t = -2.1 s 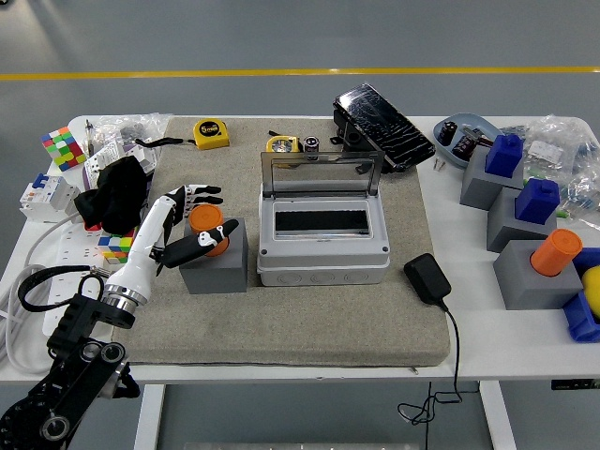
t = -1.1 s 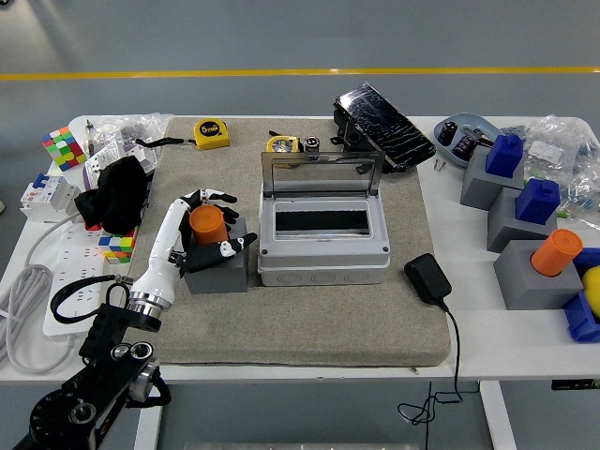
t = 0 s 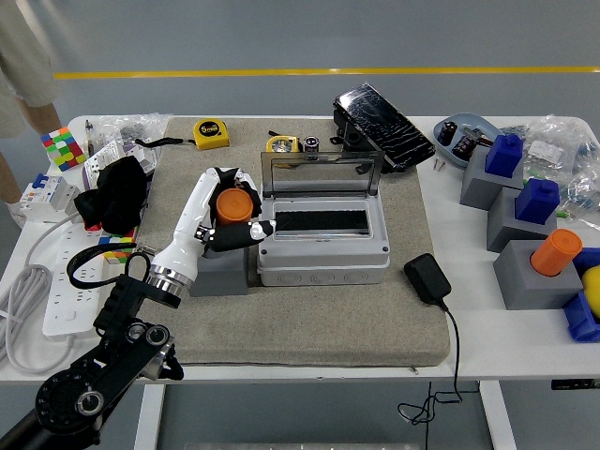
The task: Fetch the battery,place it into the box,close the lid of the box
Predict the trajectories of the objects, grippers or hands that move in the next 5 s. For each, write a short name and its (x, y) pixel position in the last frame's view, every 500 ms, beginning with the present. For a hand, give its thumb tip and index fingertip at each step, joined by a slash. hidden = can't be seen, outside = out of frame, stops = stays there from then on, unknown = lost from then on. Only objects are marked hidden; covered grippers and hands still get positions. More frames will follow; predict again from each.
orange cylindrical battery: (232, 213) (297, 221) (332, 220) (333, 220) (304, 224) (306, 223) (311, 223) (317, 224) (333, 226) (343, 230) (343, 230)
white and black robot hand: (275, 224)/(257, 190) (345, 245)/(330, 205) (377, 251)/(367, 190) (373, 248)/(391, 193) (378, 252)/(394, 193) (361, 247)/(368, 188) (339, 252)/(341, 197) (330, 261)/(329, 213) (357, 251)/(357, 202) (373, 223)/(372, 169) (346, 196)/(340, 137)

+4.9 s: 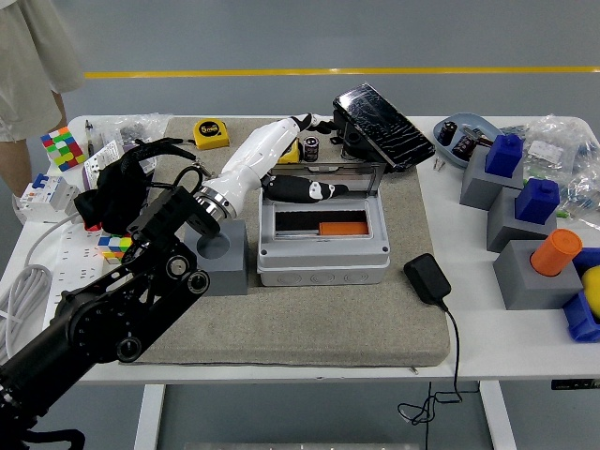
tinted transparent box lid: (322, 180) (322, 185) (323, 215) stops
white and black robot hand: (347, 189)/(341, 128) (344, 225)/(335, 170) (347, 259)/(337, 210) (343, 201)/(329, 148) (279, 165)/(262, 122) (223, 168)/(205, 134) (214, 174)/(197, 145) (218, 182)/(201, 154) (217, 182)/(199, 153) (211, 185)/(193, 158) (208, 200)/(191, 175)

